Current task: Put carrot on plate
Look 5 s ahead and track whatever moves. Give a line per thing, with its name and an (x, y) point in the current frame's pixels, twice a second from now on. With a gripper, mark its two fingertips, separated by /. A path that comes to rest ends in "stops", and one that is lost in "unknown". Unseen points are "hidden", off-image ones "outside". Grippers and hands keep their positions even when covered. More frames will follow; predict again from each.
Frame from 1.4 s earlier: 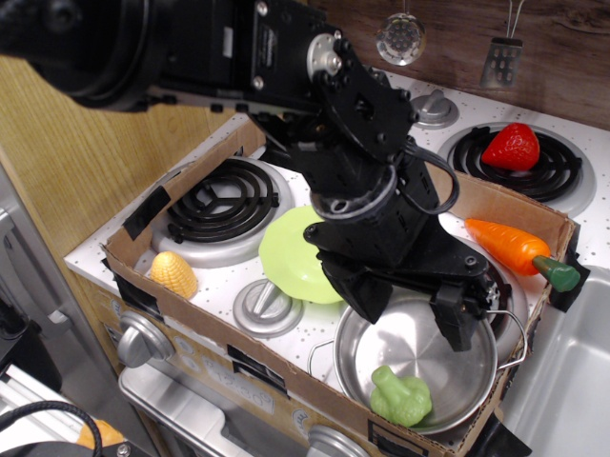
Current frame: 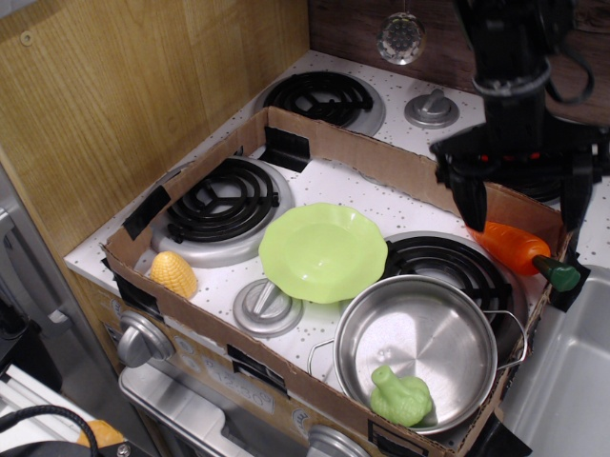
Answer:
orange toy carrot: (521, 252) (522, 253) (522, 255) (499, 236) (461, 204) (417, 181) (351, 189) (332, 247) (322, 253) (336, 260) (350, 267)
black robot gripper: (478, 230)/(572, 228) (481, 244)/(563, 239) (485, 258)/(554, 249) (464, 245)/(527, 237) (428, 215)/(488, 210) (387, 191)/(445, 190) (328, 193)/(382, 200) (312, 241)/(364, 253) (301, 243)/(353, 255) (295, 239)/(356, 253) (290, 236)/(359, 250)

